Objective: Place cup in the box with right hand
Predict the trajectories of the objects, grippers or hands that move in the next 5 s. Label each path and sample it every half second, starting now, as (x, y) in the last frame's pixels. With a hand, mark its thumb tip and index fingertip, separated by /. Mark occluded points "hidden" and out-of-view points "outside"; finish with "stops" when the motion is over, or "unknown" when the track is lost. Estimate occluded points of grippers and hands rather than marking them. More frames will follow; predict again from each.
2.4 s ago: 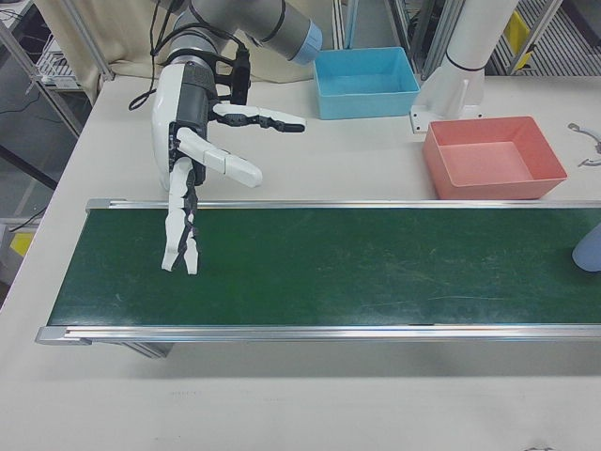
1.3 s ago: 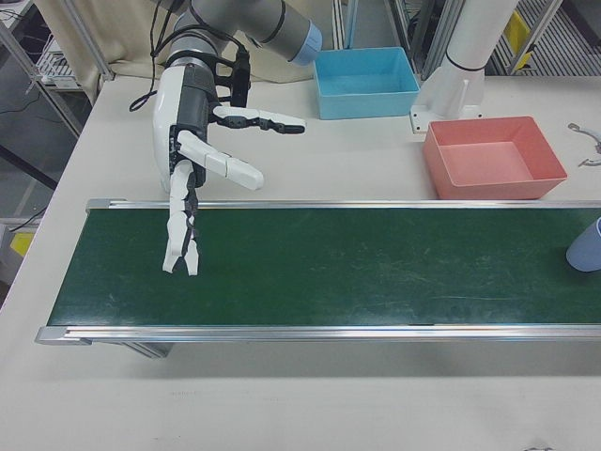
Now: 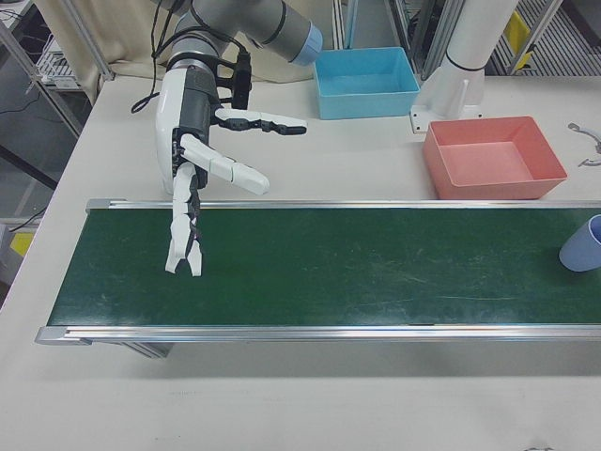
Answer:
blue plastic cup: (596, 242) (593, 242) (590, 242) (587, 242) (584, 242) (581, 242) (579, 242) (576, 242) (573, 242) (570, 242) (567, 242)
white five-fingered robot hand: (305, 128)/(267, 188) (301, 129)/(266, 205) (297, 131)/(266, 223) (298, 139)/(272, 233) (302, 145)/(281, 235) (305, 148)/(285, 237) (307, 150)/(288, 242) stops

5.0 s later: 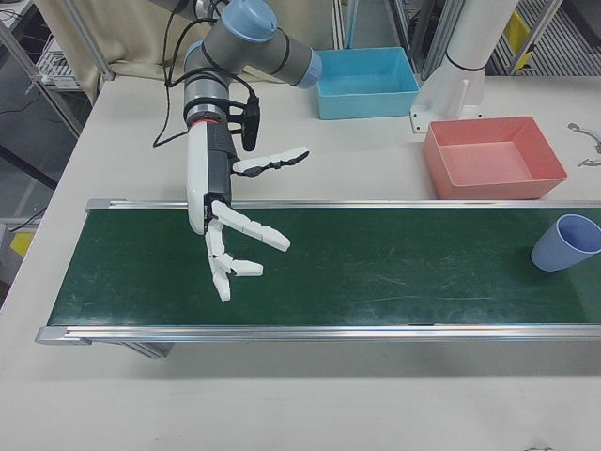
blue plastic cup: (567, 242) (565, 242) (562, 242) (559, 242) (556, 242) (553, 242) (551, 242) (548, 242) (544, 242) (541, 242) (538, 242)

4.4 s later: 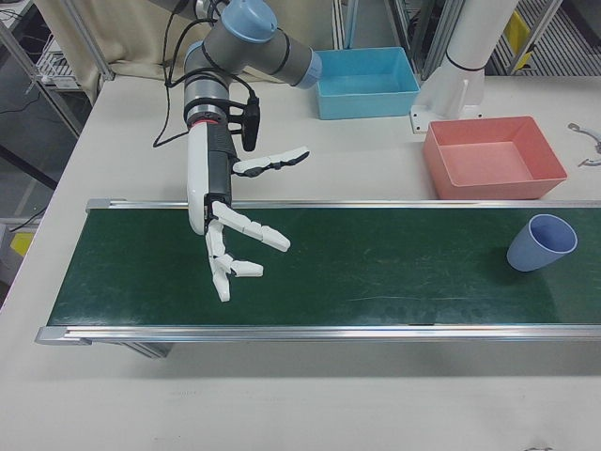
blue plastic cup: (542, 242) (539, 242) (536, 242) (533, 242) (530, 242) (527, 242) (524, 242) (521, 242) (518, 242) (515, 242) (512, 242)

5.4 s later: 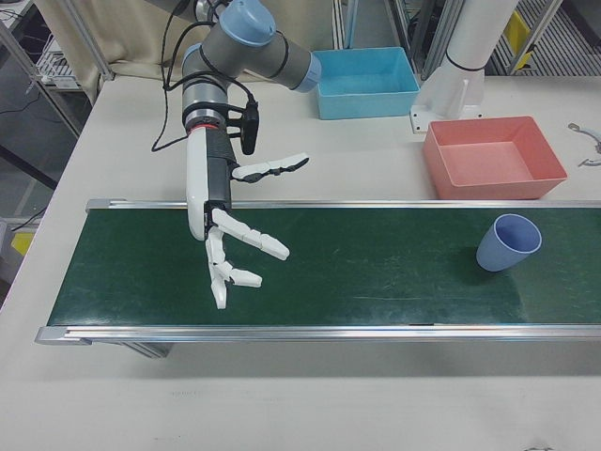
blue plastic cup: (509, 242) (506, 242) (503, 242) (500, 242) (497, 242) (494, 242) (491, 242) (488, 242) (485, 242) (482, 242) (478, 242)
white five-fingered robot hand: (308, 157)/(287, 255) (308, 158)/(287, 255) (308, 159)/(287, 256) (308, 158)/(287, 256) (308, 158)/(287, 256) (309, 158)/(288, 256) (312, 159)/(292, 257) (314, 161)/(296, 257) (330, 140)/(319, 237) (348, 116)/(344, 214) (341, 92)/(337, 190)

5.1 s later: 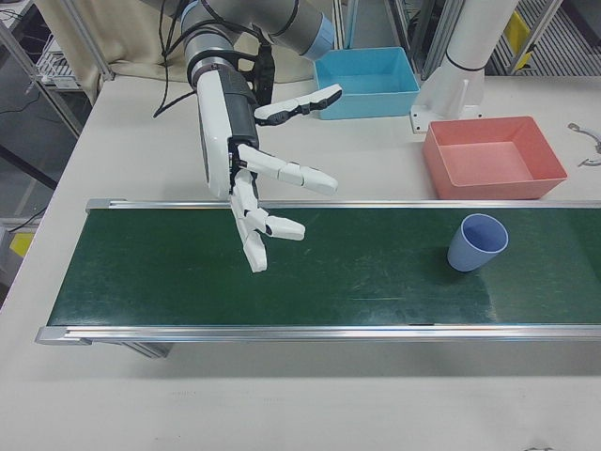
blue plastic cup: (478, 242) (475, 242) (472, 242) (469, 242) (466, 242) (463, 242) (460, 242) (457, 242) (455, 242) stops
white five-fingered robot hand: (340, 89)/(336, 187) (311, 134)/(302, 223) (281, 178)/(269, 258) (287, 203)/(276, 278) (334, 205)/(331, 280) (380, 207)/(386, 282) (409, 208)/(420, 282) (419, 208)/(431, 279) (429, 208)/(443, 278) (440, 210)/(455, 279) (449, 211)/(465, 279)

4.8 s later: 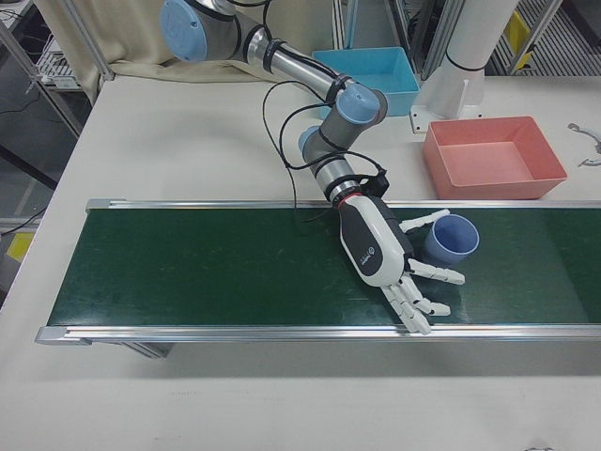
blue plastic cup: (451, 242) (450, 242) (450, 241) (469, 214) (490, 185) (511, 156) (522, 115) (516, 105) (499, 121) (490, 138) (480, 156)
white five-fingered robot hand: (448, 211)/(464, 280) (452, 210)/(468, 277) (455, 208)/(473, 274) (471, 182)/(497, 241) (488, 155)/(524, 207) (504, 128)/(550, 172) (517, 90)/(559, 126) (511, 84)/(551, 114) (495, 98)/(534, 128) (499, 91)/(540, 129) (504, 84)/(545, 130)

